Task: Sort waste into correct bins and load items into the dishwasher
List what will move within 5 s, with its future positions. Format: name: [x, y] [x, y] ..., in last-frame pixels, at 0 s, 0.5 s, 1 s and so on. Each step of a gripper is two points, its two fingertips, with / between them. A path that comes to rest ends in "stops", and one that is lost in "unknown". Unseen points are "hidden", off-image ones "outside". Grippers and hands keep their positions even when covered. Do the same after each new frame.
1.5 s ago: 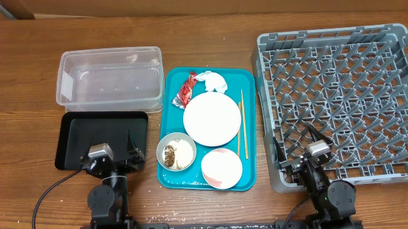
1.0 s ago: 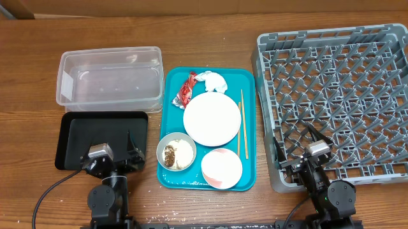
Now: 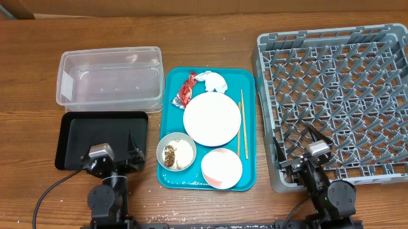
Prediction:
white cup: [223, 167] [223, 167] [223, 167] [223, 167] [221, 155] [219, 143] [218, 132] [217, 123] [218, 120] [248, 113] [308, 137]
left gripper: [93, 135]/[129, 132] [126, 135]/[141, 149] [158, 135]/[153, 167] [187, 141]/[175, 163] [198, 135]/[188, 157] [209, 129]/[201, 151] [211, 122]/[206, 141] [200, 111]/[197, 126] [198, 107]/[196, 121] [205, 104]/[204, 111] [195, 105]/[194, 109]
right gripper: [274, 138]/[309, 126] [275, 135]/[311, 122] [276, 132]/[312, 119] [278, 141]/[268, 114] [285, 137]/[277, 112] [291, 132]/[286, 110] [282, 132]/[281, 108] [250, 138]/[252, 108] [228, 135]/[237, 107] [247, 127]/[264, 109] [302, 147]/[312, 129]

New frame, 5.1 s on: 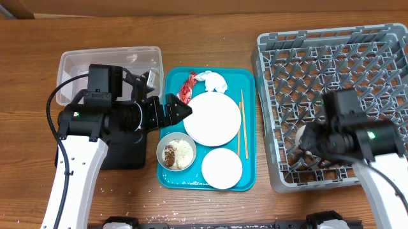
white cup: [307, 139] [296, 143] [289, 146] hidden hidden hidden hidden [289, 146] stops
small pink bowl: [222, 169] [222, 169] [222, 169] [222, 169] [222, 169] [223, 170] [234, 136] [326, 78] [351, 71] [338, 81] [323, 90]
left gripper: [192, 109]/[191, 113] [191, 119]/[191, 127] [185, 122]/[188, 135] [174, 116]/[178, 136] [162, 109]/[169, 136] [163, 108]/[169, 136] [166, 105]/[172, 134] stops
right gripper: [302, 146]/[309, 126] [296, 127]/[298, 106] [282, 124]/[283, 105] [259, 143]/[262, 132] [235, 162]/[241, 160] [235, 163]/[241, 161] [245, 139]/[250, 134] [335, 91]/[340, 87] [355, 81]/[361, 78] [343, 93]/[348, 90] [329, 100]/[335, 96]

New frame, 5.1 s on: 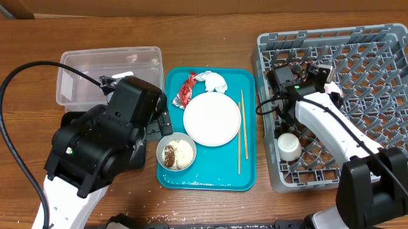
small pink bowl: [322, 92] [315, 99] [309, 106] stops
large pale pink plate: [212, 119] [212, 119] [213, 118] [224, 105] [236, 92] [292, 78] [365, 67] [363, 90] [361, 102] stops
grey bowl: [176, 151] [176, 151] [176, 152] [176, 159] [176, 166] stops
white rice: [180, 154] [180, 154] [180, 154] [179, 161] [179, 168] stops
brown food piece: [170, 156] [170, 156] [170, 156] [169, 163] [168, 169] stops
right gripper: [329, 102]/[336, 98] [275, 119]/[281, 111] [225, 133]/[230, 122] [239, 122]/[245, 113] [253, 111]/[259, 104] [305, 95]/[310, 90] [367, 80]/[374, 76] [325, 91]/[337, 84] [273, 114]/[288, 108] [229, 140]/[243, 137] [234, 136]/[245, 135]

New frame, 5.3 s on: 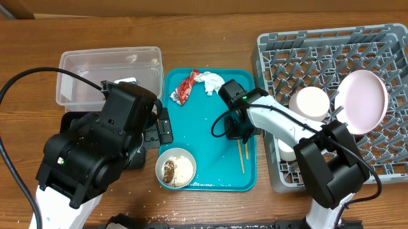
wooden chopstick: [244, 124] [244, 124] [244, 124] [244, 125] [243, 126] [282, 58] [272, 86] hidden hidden hidden hidden
right gripper: [236, 136]/[242, 135] [240, 127]/[246, 125] [244, 114]/[252, 111] [246, 111]/[254, 108] [242, 130]/[247, 128] [280, 70]/[284, 70] [270, 85]/[279, 83] [275, 138]/[261, 108] [301, 129]/[326, 117] [309, 126]/[350, 125] [299, 126]/[336, 124]

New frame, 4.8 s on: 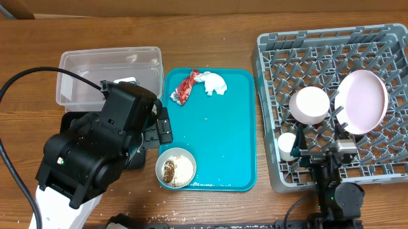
crumpled white napkin: [212, 83] [212, 83] [212, 83] hidden hidden [126, 85] [120, 87] [115, 88] [117, 89] [118, 89] hidden
red foil wrapper: [185, 88] [185, 88] [185, 88] hidden hidden [185, 88] [185, 88] [184, 92] [154, 85] [137, 82] hidden
left gripper: [166, 110]/[171, 141] [166, 110]/[171, 141] [182, 104]/[186, 135] [227, 79]/[226, 101] [207, 76]/[206, 92] [155, 70]/[157, 83] [176, 72]/[175, 86] [196, 83]/[193, 93] [161, 75]/[160, 81] [146, 64]/[147, 78] [173, 90]/[178, 112]

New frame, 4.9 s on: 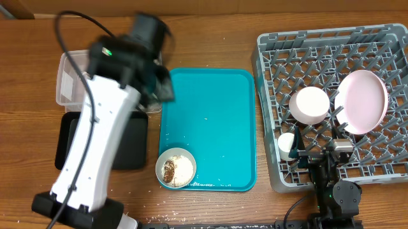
grey bowl: [176, 168] [176, 168] [175, 167] [161, 139] [132, 134] [110, 131] [113, 123] [191, 92] [294, 58] [291, 69] [279, 68]
white rice: [179, 170] [179, 170] [178, 170] [164, 142] [135, 146] [114, 151] [103, 153] [98, 150] [94, 150] stops
brown food piece: [168, 171] [168, 171] [168, 171] [154, 143] [127, 147] [107, 155] [97, 163] stops
left gripper: [167, 74]/[171, 99] [195, 156]/[205, 165] [191, 167]/[198, 170] [174, 137]/[181, 139] [139, 130]/[139, 134] [113, 126]/[111, 131] [115, 122]/[114, 127] [193, 96]/[193, 101] [303, 61]/[302, 66] [295, 57]/[296, 63] [247, 56]/[252, 72]

